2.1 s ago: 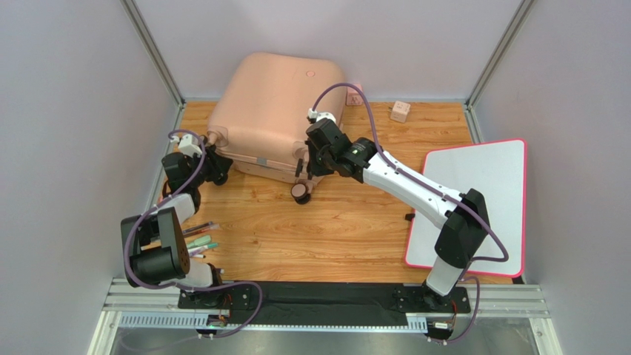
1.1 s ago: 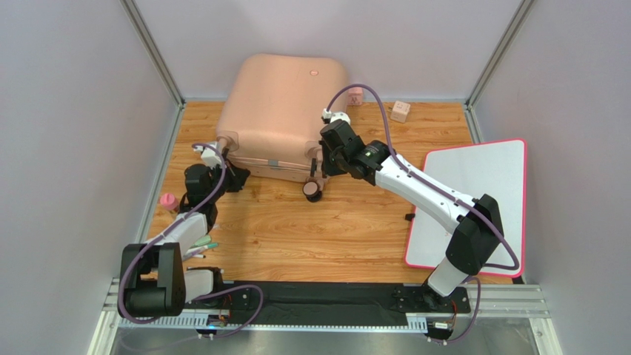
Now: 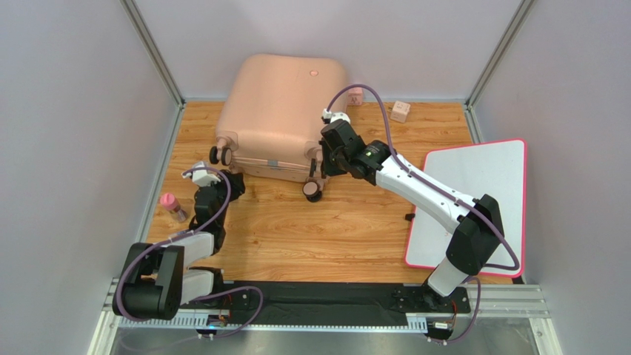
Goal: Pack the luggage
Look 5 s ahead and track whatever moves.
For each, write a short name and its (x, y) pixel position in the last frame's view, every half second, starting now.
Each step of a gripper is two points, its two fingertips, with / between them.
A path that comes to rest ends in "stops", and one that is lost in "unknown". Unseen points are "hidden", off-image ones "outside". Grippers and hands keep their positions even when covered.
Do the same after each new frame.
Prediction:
robot's left gripper: (229, 178)/(240, 173) (236, 171)/(245, 168) (234, 164)/(240, 163) (241, 163)/(241, 163) (254, 167)/(254, 167) (234, 166)/(236, 166) (237, 165)/(245, 163) (240, 165)/(244, 164) (244, 165)/(244, 165) (262, 167)/(262, 167) (242, 160)/(243, 160)

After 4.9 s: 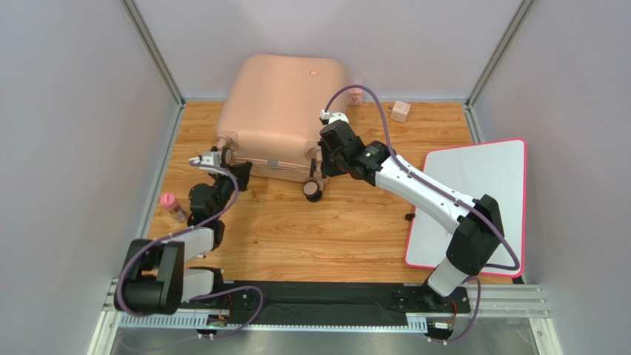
robot's left gripper: (250, 162)/(250, 162) (230, 168)/(238, 168) (233, 171)/(245, 170) (240, 165)/(252, 166) (241, 162)/(245, 162) (240, 164)/(241, 164) (224, 178)/(241, 174) (226, 186)/(245, 181) (230, 191)/(253, 185) (240, 189)/(265, 185) (244, 195)/(268, 190)
robot's right gripper: (325, 166)/(326, 166) (330, 161)/(332, 161) (335, 162)/(336, 162) (333, 159)/(334, 159) (332, 156)/(333, 155) (332, 159)/(333, 159) (336, 164)/(337, 164) (333, 166)/(334, 166) (326, 170)/(355, 168) (364, 110)/(390, 120) (348, 134)/(371, 142)

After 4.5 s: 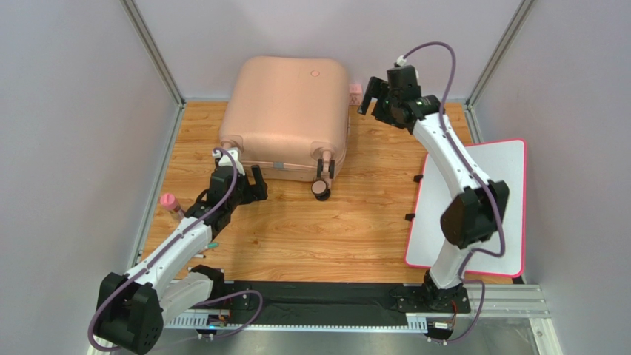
pink hard-shell suitcase: (284, 121) (270, 124) (256, 128) (251, 131) (251, 132) (251, 132) (249, 133) (245, 135) (254, 132) (265, 125) (265, 126)
robot's left gripper: (240, 189)/(265, 185) (244, 194)/(268, 189) (223, 190)/(249, 182) (206, 190)/(235, 183) (189, 202)/(213, 186) (199, 207)/(221, 191) (199, 208)/(220, 192) (194, 202)/(214, 188) (196, 190)/(216, 179) (211, 184)/(232, 176) (210, 179)/(231, 170)
robot's right gripper: (361, 110)/(386, 120) (348, 134)/(370, 142) (311, 155)/(335, 158) (305, 169)/(331, 166) (340, 77)/(364, 84) (329, 91)/(349, 99) (321, 101)/(338, 108) (321, 113)/(339, 116) (330, 128)/(350, 127) (318, 168)/(340, 164) (345, 99)/(369, 105)

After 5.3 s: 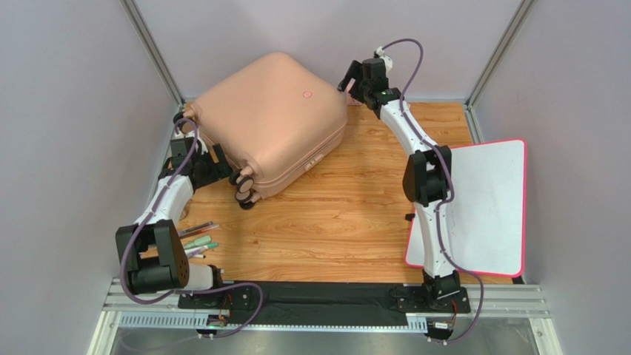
pink hard-shell suitcase: (265, 126) (264, 127) (266, 132) (274, 138) (268, 144) (272, 152) (275, 158) stops
robot's left gripper: (211, 179)/(232, 171) (211, 183)/(231, 174) (196, 178)/(218, 169) (194, 171)/(215, 164) (181, 150)/(201, 141) (194, 146)/(214, 138) (184, 139)/(206, 130) (179, 142)/(202, 132) (197, 157)/(221, 149) (204, 150)/(226, 143) (220, 127)/(241, 121)
robot's right gripper: (343, 84)/(362, 95) (331, 86)/(345, 98) (329, 113)/(340, 124) (338, 135)/(353, 142) (324, 170)/(341, 171) (356, 169)/(378, 171) (365, 141)/(386, 148) (357, 113)/(374, 125) (344, 105)/(359, 116) (333, 114)/(348, 124) (336, 133)/(348, 141)

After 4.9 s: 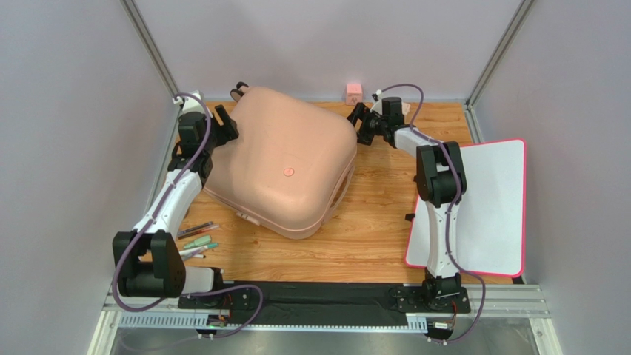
pink hard-shell suitcase: (277, 161) (271, 169) (266, 177) (261, 183) (261, 183) (259, 183) stops
robot's left gripper: (216, 133)/(237, 126) (234, 115)/(253, 111) (260, 105)/(278, 104) (260, 105)/(280, 103) (196, 129)/(223, 120) (185, 189)/(211, 175) (186, 197)/(210, 181) (188, 194)/(210, 178) (187, 192)/(209, 177) (184, 190)/(206, 173) (180, 196)/(199, 176)
robot's right gripper: (336, 128)/(348, 137) (336, 147)/(349, 153) (332, 175)/(347, 178) (355, 171)/(374, 171) (352, 196)/(370, 190) (339, 201)/(352, 188) (335, 204)/(343, 193) (334, 203)/(337, 198) (332, 211)/(332, 211) (347, 197)/(347, 197) (346, 148)/(362, 143)

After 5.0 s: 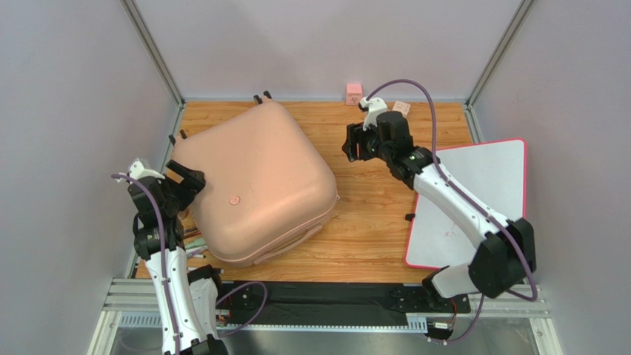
pink hard-shell suitcase: (255, 183) (257, 182) (277, 174) (292, 164) stops
robot's left gripper: (183, 194)/(201, 174) (187, 182)/(201, 166) (206, 163)/(221, 150) (234, 131)/(248, 121) (207, 145)/(222, 129) (204, 173)/(222, 161) (208, 168)/(227, 158) (213, 167)/(232, 158) stops
robot's right gripper: (344, 146)/(361, 141) (332, 148)/(347, 148) (335, 161)/(350, 162) (355, 174)/(370, 177) (383, 174)/(402, 178) (361, 203)/(375, 198) (354, 224)/(366, 216) (351, 218)/(362, 209) (350, 216)/(356, 211) (351, 216)/(352, 215) (352, 217)/(352, 217)

